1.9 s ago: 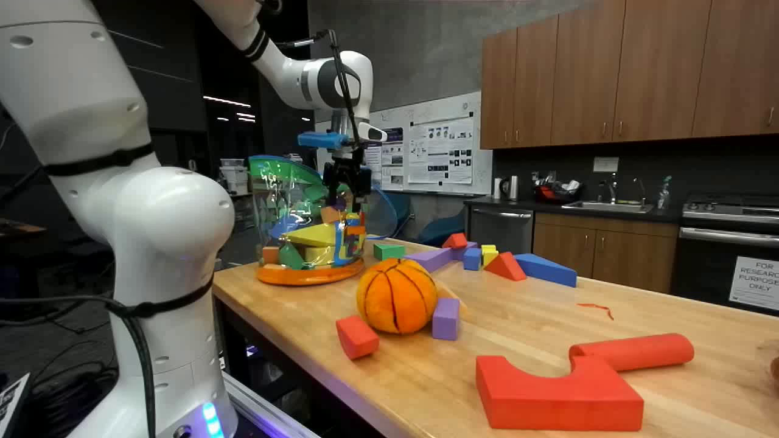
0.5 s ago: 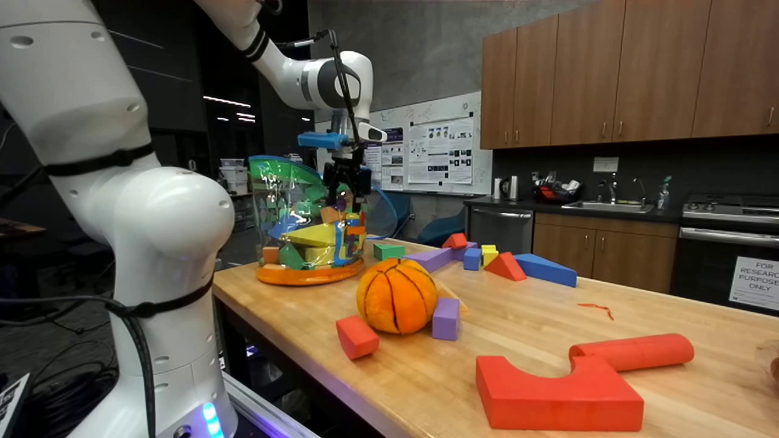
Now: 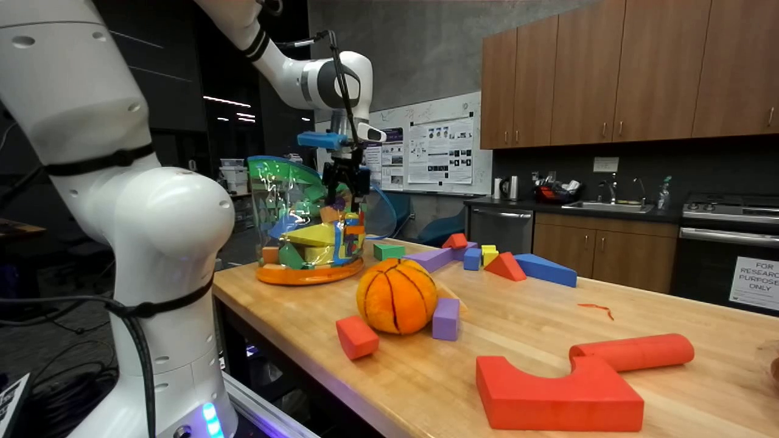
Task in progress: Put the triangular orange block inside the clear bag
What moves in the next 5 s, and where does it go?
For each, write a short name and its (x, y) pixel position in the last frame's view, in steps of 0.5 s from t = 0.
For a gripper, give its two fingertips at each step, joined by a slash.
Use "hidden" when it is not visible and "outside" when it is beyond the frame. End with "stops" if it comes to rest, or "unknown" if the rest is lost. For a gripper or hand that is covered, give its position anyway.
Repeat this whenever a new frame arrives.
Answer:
gripper: (354, 213)/(332, 205) (375, 209)/(355, 198) (425, 214)/(403, 199) (475, 221)/(452, 206) (496, 206)/(471, 195) (494, 179)/(468, 171) (492, 170)/(467, 163) (494, 175)/(469, 168) (507, 211)/(484, 204) (516, 240)/(491, 234) (519, 247)/(489, 243)

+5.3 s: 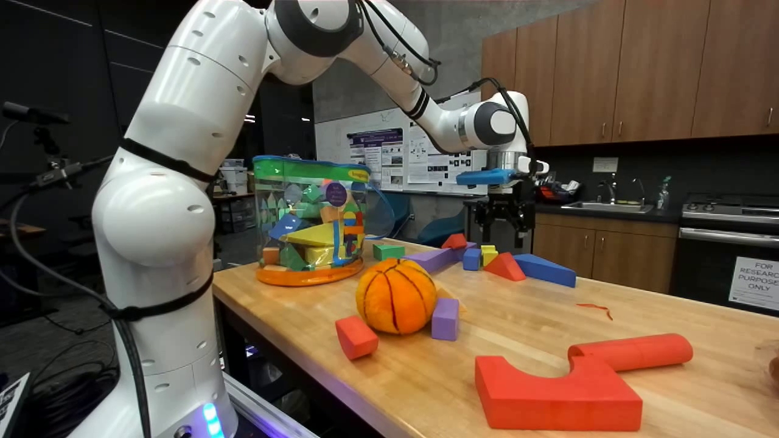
orange triangular block: (505, 266) (505, 266) (505, 266) (505, 266) (505, 266) (505, 266) (505, 267) (507, 268) (509, 264) (514, 245) (511, 219)
gripper: (516, 247)/(486, 242) (516, 248)/(486, 243) (516, 249)/(486, 244) (514, 255)/(484, 249) (520, 258)/(490, 253) (517, 264)/(487, 258) (512, 267)/(492, 263) (513, 267)/(494, 263) (515, 266)/(495, 262) (521, 244)/(501, 241) (518, 219)/(497, 217)

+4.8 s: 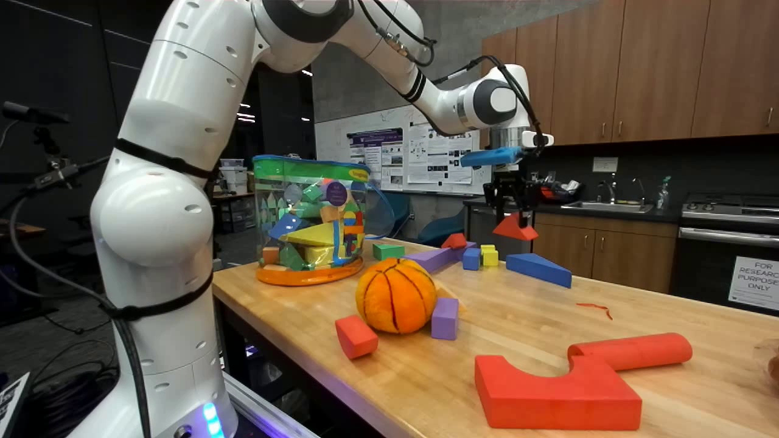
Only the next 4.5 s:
orange triangular block: (515, 227) (506, 206) (489, 185) (472, 164) (455, 142) (423, 145) (391, 148) (365, 150) hidden hidden
gripper: (521, 227)/(501, 225) (512, 203)/(491, 204) (498, 171)/(477, 176) (483, 149)/(462, 156) (463, 136)/(443, 145) (437, 129)/(419, 139) (399, 137)/(382, 145) (365, 146)/(349, 153) (347, 153)/(330, 160) (344, 160)/(325, 167)

